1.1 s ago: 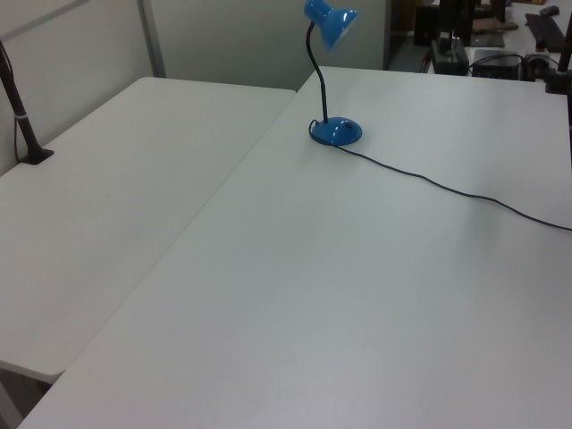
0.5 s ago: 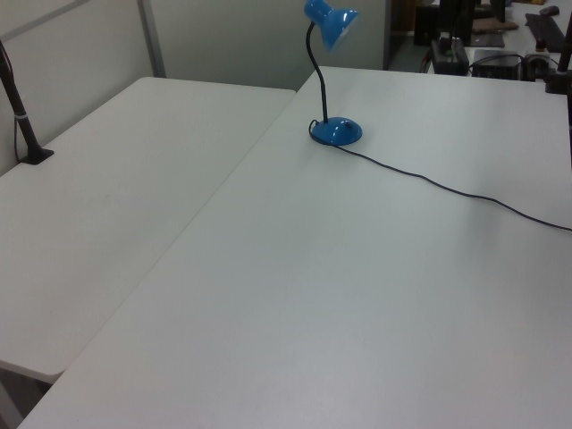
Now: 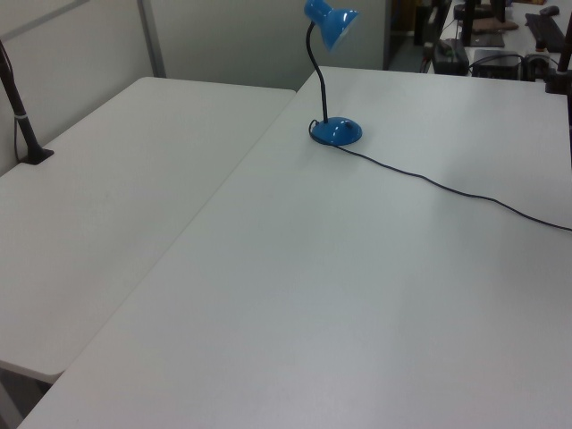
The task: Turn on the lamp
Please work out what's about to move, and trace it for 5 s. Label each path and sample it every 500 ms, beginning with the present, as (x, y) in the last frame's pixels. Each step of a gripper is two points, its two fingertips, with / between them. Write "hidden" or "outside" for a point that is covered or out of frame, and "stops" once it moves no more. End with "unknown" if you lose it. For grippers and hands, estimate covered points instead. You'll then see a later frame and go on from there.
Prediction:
gripper: (432, 52)/(431, 54) (384, 91)/(384, 92) (365, 107)/(364, 107) (353, 111)/(353, 111) (349, 115)/(348, 115) (347, 118)/(347, 118) (347, 121)/(346, 121) (345, 121)/(344, 121) (344, 121)/(344, 122) (342, 111)/(342, 111) (344, 114)/(343, 114)

